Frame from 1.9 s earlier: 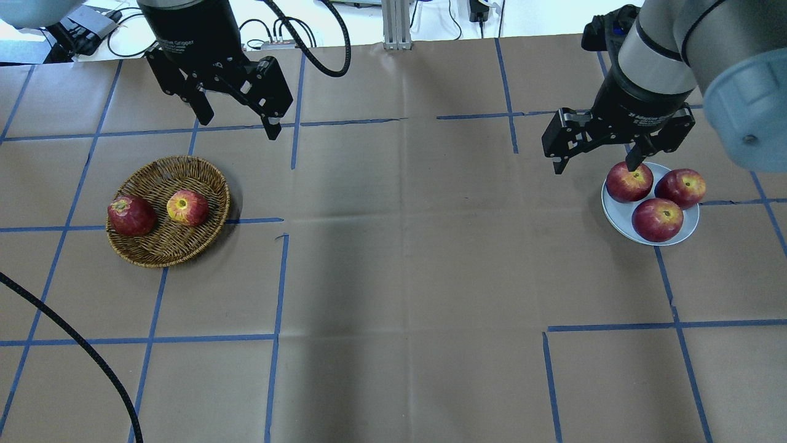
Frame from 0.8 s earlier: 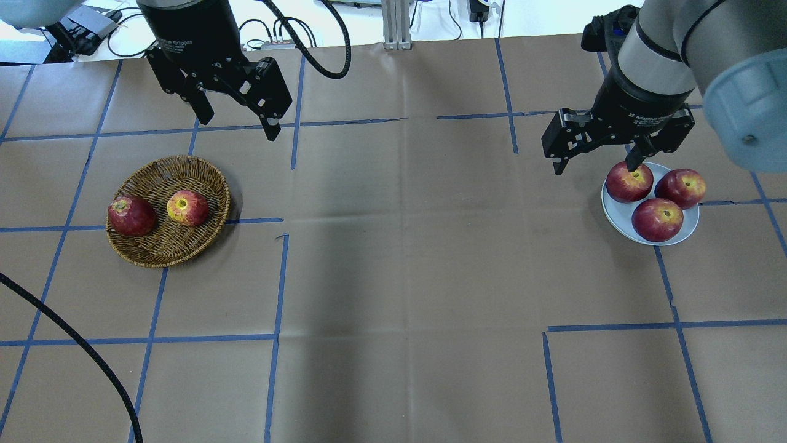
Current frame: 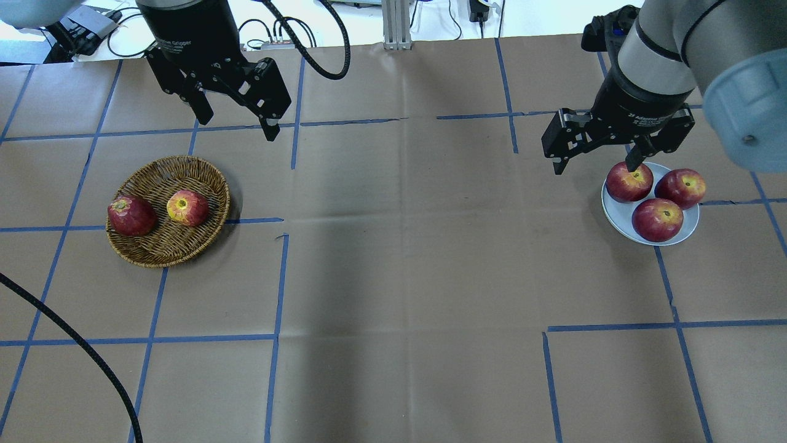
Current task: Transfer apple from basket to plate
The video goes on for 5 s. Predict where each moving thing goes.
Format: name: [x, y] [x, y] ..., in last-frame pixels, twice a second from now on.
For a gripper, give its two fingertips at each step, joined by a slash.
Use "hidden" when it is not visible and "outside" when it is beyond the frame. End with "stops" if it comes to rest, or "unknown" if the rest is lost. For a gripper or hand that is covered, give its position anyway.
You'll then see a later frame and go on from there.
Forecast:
robot's left gripper: [211, 122]/[272, 136] [206, 132]/[266, 147] [186, 147]/[245, 161] [158, 145]/[210, 163] [132, 147]/[179, 165] [103, 158]/[138, 179] [126, 185]/[154, 204] [153, 195]/[183, 217] [156, 186]/[186, 206] [168, 189]/[196, 209] [174, 198]/[201, 216]

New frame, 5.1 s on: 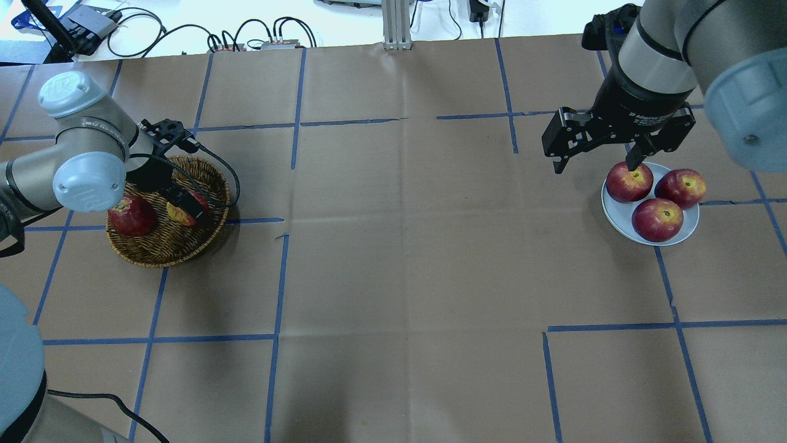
red-yellow apple: [187, 208] [195, 206] [232, 183] [329, 182] [388, 193] [394, 197] stops
robot's left gripper: [175, 200]/[201, 218] [178, 204]/[197, 217] [219, 178]/[240, 188] [321, 178]/[346, 186] [376, 188]/[400, 196] [383, 194]/[407, 201] [383, 195]/[409, 204] [377, 188]/[418, 201] [351, 142]/[398, 153] [256, 90]/[317, 100] [216, 121]/[278, 130]
robot's right gripper: [560, 166]/[626, 165] [560, 166]/[626, 164] [560, 166]/[627, 164] [560, 166]/[626, 165] [560, 166]/[626, 164] [560, 166]/[626, 164] [560, 166]/[626, 164] [560, 166]/[626, 164] [559, 165]/[626, 163] [536, 155]/[599, 156] [447, 142]/[504, 145]

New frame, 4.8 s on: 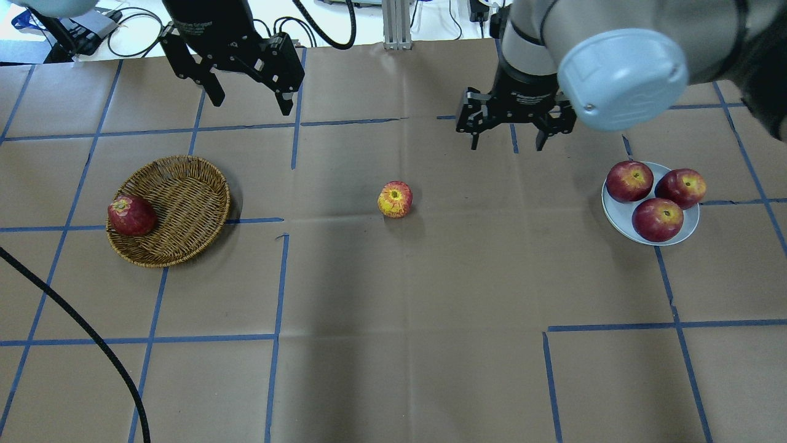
red-yellow apple: [395, 199] [395, 199] [395, 199] [395, 199] [395, 199] [399, 178] [493, 164] [617, 154] [679, 161] [676, 171] [674, 174]
robot's left gripper: [224, 103]/[286, 111] [189, 158]/[249, 166] [182, 164]/[242, 171] [183, 164]/[242, 171] [184, 167]/[244, 173] stops
robot's right gripper: [477, 144]/[536, 146] [402, 149]/[454, 153] [378, 167]/[424, 170] [373, 192]/[415, 194] [379, 199]/[417, 201] [386, 178]/[414, 180] [466, 137]/[498, 136] [608, 137]/[641, 133] [660, 167]/[690, 162] [656, 173]/[684, 167] [653, 176]/[681, 170]

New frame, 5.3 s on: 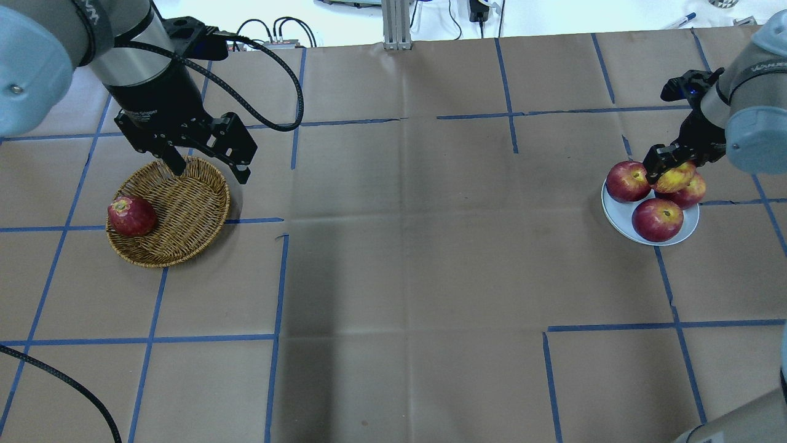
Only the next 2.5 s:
robot's right gripper: [653, 178]/[684, 172] [656, 179]/[703, 169] [668, 157]/[722, 149] [609, 157]/[672, 152] [552, 175]/[618, 175] [549, 176]/[614, 176]

